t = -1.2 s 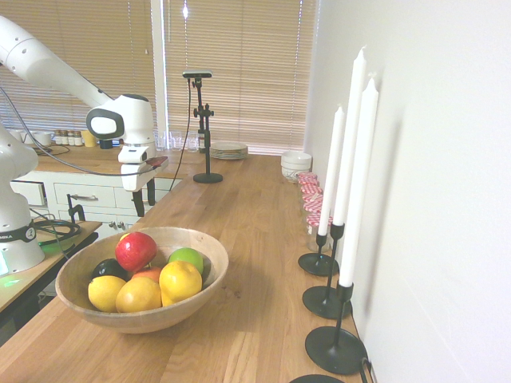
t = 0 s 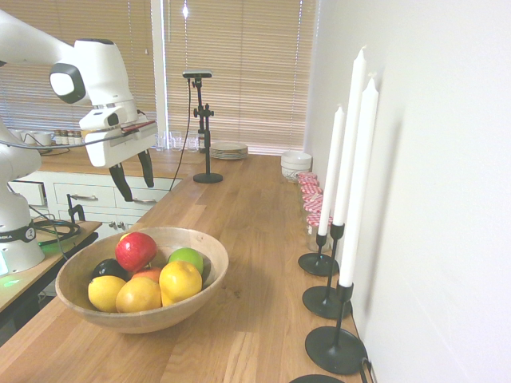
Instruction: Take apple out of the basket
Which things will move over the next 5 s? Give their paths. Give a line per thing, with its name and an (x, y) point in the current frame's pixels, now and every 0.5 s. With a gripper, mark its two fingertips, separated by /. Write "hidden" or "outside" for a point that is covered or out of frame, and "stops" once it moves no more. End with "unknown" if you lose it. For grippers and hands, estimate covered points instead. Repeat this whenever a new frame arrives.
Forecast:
red apple: (136, 251) (136, 251) (136, 251) (136, 251) (136, 251) (139, 246) (159, 204) (187, 157) (190, 183) (193, 208) (195, 228)
robot gripper: (130, 201)/(151, 188) (112, 218)/(141, 199) (104, 246)/(138, 222) (113, 260)/(145, 235) (122, 266)/(152, 241) (126, 260)/(152, 237) (149, 216)/(168, 196) (182, 166)/(191, 152) (184, 191)/(194, 178) (187, 215)/(197, 204) (189, 235)/(199, 224)

